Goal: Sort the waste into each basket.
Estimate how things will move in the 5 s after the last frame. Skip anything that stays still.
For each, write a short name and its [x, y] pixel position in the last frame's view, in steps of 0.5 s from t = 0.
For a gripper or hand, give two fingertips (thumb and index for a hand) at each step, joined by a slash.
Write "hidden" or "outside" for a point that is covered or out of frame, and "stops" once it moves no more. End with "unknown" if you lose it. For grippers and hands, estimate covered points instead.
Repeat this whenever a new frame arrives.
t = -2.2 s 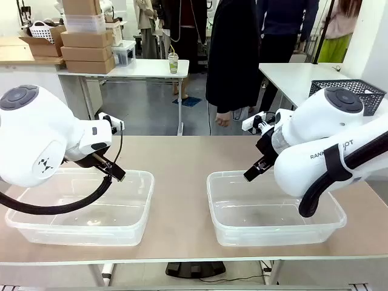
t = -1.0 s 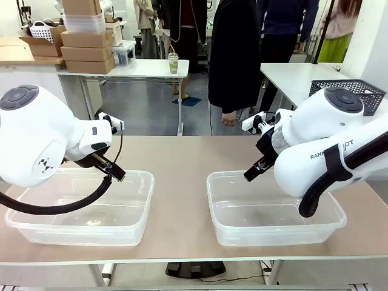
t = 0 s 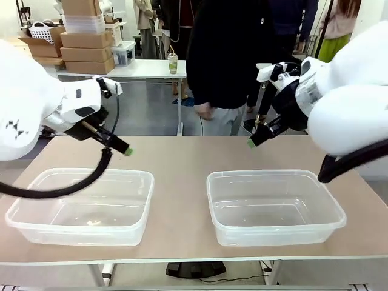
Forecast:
crushed red can: hidden hidden [310, 150] [312, 151] [314, 151] [313, 152] [314, 149] [313, 143] [311, 144] [312, 138] [312, 139]
crushed red can: hidden hidden [305, 158] [306, 158] [307, 159] [307, 159] [306, 158] [303, 152] [303, 152] [302, 139] [301, 135]
hand on the left: [211, 117]/[207, 120] [179, 115]/[176, 119] [192, 118]/[189, 123] [241, 129]/[240, 136] [300, 143]/[300, 150] [312, 145]/[310, 154] [312, 142]/[310, 153] [305, 132]/[305, 146] [306, 137]/[306, 150] [306, 131]/[304, 146] [304, 132]/[300, 145]
hand on the right: outside outside outside outside [315, 139]/[320, 144] [311, 136]/[318, 147] [307, 131]/[318, 146] [307, 126]/[323, 145] [305, 128]/[320, 148] [303, 124]/[316, 145] [302, 125]/[317, 144]
robot's left gripper: [130, 152]/[110, 139] [117, 114]/[118, 117] [88, 97]/[108, 112] [97, 108]/[110, 118] [51, 154]/[48, 147] [42, 161]/[36, 153] outside [0, 187]/outside [23, 188]/[7, 178] [38, 206]/[22, 197] [40, 197]/[35, 196]
robot's right gripper: [271, 131]/[249, 142] [269, 122]/[255, 105] [271, 120]/[265, 91] [271, 123]/[262, 96] [192, 158]/[168, 142] [183, 164]/[157, 152] [171, 203]/[136, 197] [173, 202]/[137, 197] [165, 209]/[132, 205] [162, 209]/[129, 205] [161, 212]/[138, 209]

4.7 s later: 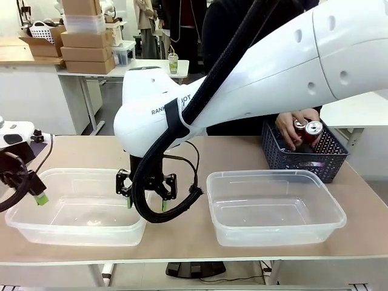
clear plastic bin: [82, 206] [83, 206] [84, 206] [89, 195] [104, 171] [133, 167] [161, 163] [185, 164] [191, 168] stops
crushed red can: [312, 133] [312, 143] [310, 151] [306, 152] [307, 147] [305, 148] [303, 149] [299, 147] [297, 144] [291, 146] [267, 159]
crushed red can: [300, 129] [302, 139] [301, 150] [299, 158] [303, 155] [303, 155] [302, 155] [301, 155] [300, 153] [299, 152] [297, 151]
large clear plastic bottle: [283, 142] [283, 142] [283, 138] [286, 127] [290, 112] [287, 113] [283, 114] hidden hidden hidden hidden
hand on the left: [303, 123]/[300, 140] [305, 138]/[300, 149] [305, 137]/[300, 144] [303, 128]/[300, 135] [299, 145]/[298, 152] [301, 144]/[301, 152] [302, 142]/[303, 151] [300, 138]/[300, 148] [295, 136]/[293, 147] [287, 135]/[287, 149] [265, 124]/[265, 137]
hand on the right: [303, 120]/[315, 143] [302, 128]/[318, 144] [305, 131]/[319, 147] [307, 133]/[318, 151] [300, 144]/[318, 152] [301, 139]/[314, 150] [301, 134]/[310, 148] [302, 134]/[309, 143] [298, 133]/[308, 142] [293, 130]/[305, 144] [293, 135]/[303, 145]
robot's left gripper: [40, 206]/[29, 200] [41, 196]/[33, 193] [39, 192]/[36, 192] [37, 190]/[34, 190] [52, 153]/[49, 153] [51, 159]/[48, 159] [89, 153]/[85, 154] [132, 148]/[128, 149] stops
robot's right gripper: [154, 213]/[138, 211] [155, 209]/[150, 208] [151, 206]/[149, 206] [153, 204]/[151, 204] [180, 177]/[178, 177] [178, 178]/[175, 178] [214, 161]/[212, 161] [257, 163]/[254, 163] [252, 169]/[250, 169] stops

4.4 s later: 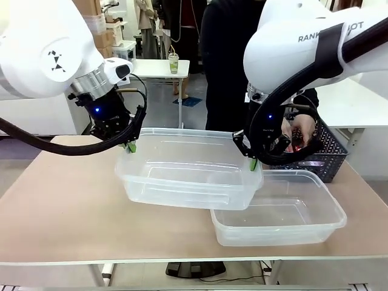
crushed red can: [296, 143] [271, 157] [247, 170] [222, 184] [219, 192] [220, 193] [222, 195] [222, 195] [222, 195] [222, 195] [223, 189]
crushed red can: [299, 153] [297, 151] [295, 150] [293, 149] hidden [210, 147] [225, 170] [225, 170] [227, 170] [227, 170] [229, 165]
crushed black can: hidden hidden hidden hidden hidden hidden hidden [193, 127] [190, 176] [191, 181] [193, 176]
hand on the left: [291, 137]/[291, 151] [269, 126]/[269, 139] [247, 116]/[247, 127] [226, 105]/[226, 115] [236, 108]/[235, 117] [217, 109]/[215, 118] [253, 84]/[252, 93] [207, 110]/[187, 132] [205, 107]/[196, 118] [199, 116]/[194, 127] [162, 95]/[167, 122]
hand on the right: [293, 129]/[305, 144] [293, 134]/[304, 145] [292, 139]/[302, 146] [292, 145]/[301, 147] [285, 118]/[290, 128] [294, 125]/[301, 135] outside [295, 96]/[300, 101] outside outside [232, 90]/[232, 124]

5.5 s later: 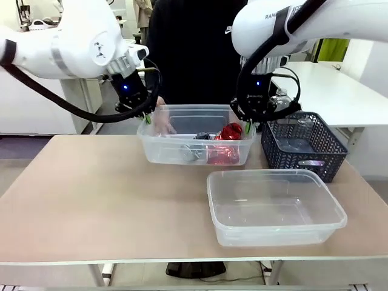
clear plastic bin: [196, 134] [196, 134] [196, 134] [197, 132] [198, 131] [197, 132] [196, 130] [194, 123] [183, 117] [120, 133] [74, 146]
crushed red can: [223, 153] [223, 153] [224, 153] [222, 151] [221, 149] [221, 150] [219, 147] [217, 139] [208, 129] [131, 147] [79, 164]
crushed red can: [229, 134] [229, 134] [229, 134] [227, 132] [225, 131] [224, 132] [223, 130] [221, 125] [204, 121] [122, 138] [66, 153]
crushed black can: [196, 147] [196, 147] [196, 147] [196, 145] [195, 143] [195, 144] [194, 141] [194, 136] hidden hidden [72, 147]
hand on the left: [159, 101]/[159, 131] [159, 103]/[159, 131] [159, 105]/[159, 132] [158, 105]/[159, 130] [157, 105]/[159, 129] [157, 105]/[159, 129] [159, 103]/[159, 127] [163, 99]/[161, 122] outside outside [138, 124]/[135, 130]
hand on the right: [235, 104]/[234, 126] [235, 105]/[234, 126] [235, 105]/[234, 126] [233, 105]/[233, 126] [231, 107]/[232, 127] [231, 108]/[232, 128] [231, 106]/[232, 126] [230, 100]/[231, 122] [222, 92]/[222, 124] [223, 94]/[215, 115] [237, 90]/[228, 104]
robot's left gripper: [150, 124]/[147, 124] [150, 123]/[148, 123] [151, 123]/[147, 124] [158, 117]/[144, 121] [161, 101]/[135, 108] [161, 103]/[134, 110] [161, 102]/[134, 109] [185, 103]/[156, 115] [215, 178]/[179, 183] [214, 173]/[178, 178] [229, 228]/[194, 231]
robot's right gripper: [250, 133]/[248, 133] [250, 132]/[248, 132] [250, 132]/[248, 132] [262, 124]/[239, 122] [262, 112]/[238, 107] [266, 111]/[237, 106] [266, 111]/[237, 105] [283, 110]/[252, 108] [360, 160]/[324, 162] [355, 155]/[319, 157] [356, 193]/[323, 191]

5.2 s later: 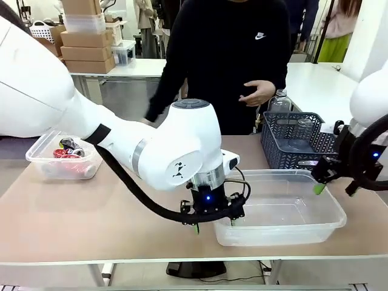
clear plastic bin: [274, 207] [274, 207] [274, 207] [271, 208] [271, 205] [275, 194] [274, 177] [250, 160] [198, 150] [198, 154] [198, 157]
large clear plastic bottle: [279, 115] [279, 116] [279, 116] hidden [276, 111] [277, 111] [279, 108] [283, 109] [288, 114] [277, 108] [265, 102]
crushed clear plastic bottle: [302, 133] [302, 133] [302, 133] hidden hidden [297, 143] hidden [298, 120] [296, 120] [295, 116] [294, 112]
plastic bottle with pink label and blue cap: [308, 162] [308, 162] [308, 162] [307, 161] [305, 154] [300, 131] hidden [287, 149] [303, 142] hidden hidden
hand on the left: [138, 124]/[135, 130] [215, 124]/[211, 133] [292, 124]/[287, 136] [306, 137]/[301, 149] [306, 142]/[301, 151] [296, 133]/[285, 139] [298, 130]/[288, 138] [289, 126]/[283, 142] [283, 138]/[286, 149] [269, 121]/[271, 134] [255, 104]/[257, 119]
hand on the right: [244, 84]/[239, 100] [270, 98]/[272, 112] [297, 112]/[304, 125] [302, 122]/[309, 132] [297, 121]/[311, 130] [293, 120]/[315, 122] [285, 113]/[304, 128] [301, 115]/[318, 123] [305, 113]/[321, 127] [298, 110]/[313, 123] [291, 107]/[305, 118]
robot's left gripper: [233, 231]/[200, 234] [232, 212]/[200, 217] [220, 214]/[211, 216] [215, 213]/[212, 214] [210, 213]/[208, 213] [201, 195]/[199, 195] [199, 190]/[196, 190] [175, 153]/[173, 153] [135, 154]/[133, 154] [134, 165]/[132, 165] [134, 164]/[132, 165]
robot's right gripper: [350, 195]/[318, 193] [338, 204]/[309, 201] [319, 207]/[315, 206] [320, 206]/[311, 206] [318, 205]/[317, 205] [334, 190]/[333, 190] [338, 180]/[336, 180] [308, 160]/[306, 160] [256, 152]/[255, 152] [251, 157]/[250, 157] [252, 156]/[251, 156]

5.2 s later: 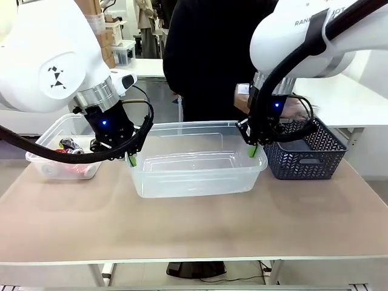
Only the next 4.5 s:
clear plastic bin: [198, 159] [198, 159] [198, 159] [198, 159] [198, 159] [198, 159] [198, 159] [197, 158] [195, 149] [194, 139]
large clear plastic bottle: [261, 100] [209, 101] [201, 151] [203, 159] [206, 167] [206, 170] [206, 170] [206, 169] [204, 159] [202, 149]
crushed clear plastic bottle: [293, 110] hidden [285, 112] [210, 97] [162, 154] [165, 158] [163, 158] [163, 157] [164, 149] [166, 137]
plastic bottle with pink label and blue cap: hidden hidden hidden hidden [264, 126] [213, 96] [211, 142] [210, 151] [209, 143] [207, 134]
hand on the left: [250, 97]/[252, 113] [214, 81]/[206, 105] [215, 122]/[205, 133] [214, 89]/[210, 102] [189, 107]/[187, 120] [203, 81]/[202, 100] [185, 94]/[187, 109] [158, 100]/[168, 117] [149, 101]/[155, 125] [149, 108]/[153, 129]
hand on the right: [288, 106]/[301, 116] [288, 111]/[297, 125] [286, 108]/[300, 120] [258, 83]/[269, 99] [274, 116]/[287, 130] [251, 78]/[261, 90] outside outside [238, 102]/[227, 130] [233, 110]/[222, 130]
robot's left gripper: [134, 164]/[132, 165] [134, 164]/[132, 165] [134, 164]/[132, 165] [134, 164]/[132, 165] [134, 164]/[132, 165] [134, 164]/[132, 165] [134, 164]/[132, 165] [134, 164]/[132, 165] [138, 147]/[136, 147] [143, 143]/[141, 144]
robot's right gripper: [252, 156]/[251, 156] [252, 156]/[251, 156] [252, 156]/[250, 156] [252, 156]/[250, 156] [252, 156]/[250, 156] [252, 156]/[250, 156] [252, 156]/[250, 156] [252, 156]/[250, 156] [246, 141]/[245, 141] [241, 139]/[240, 139]

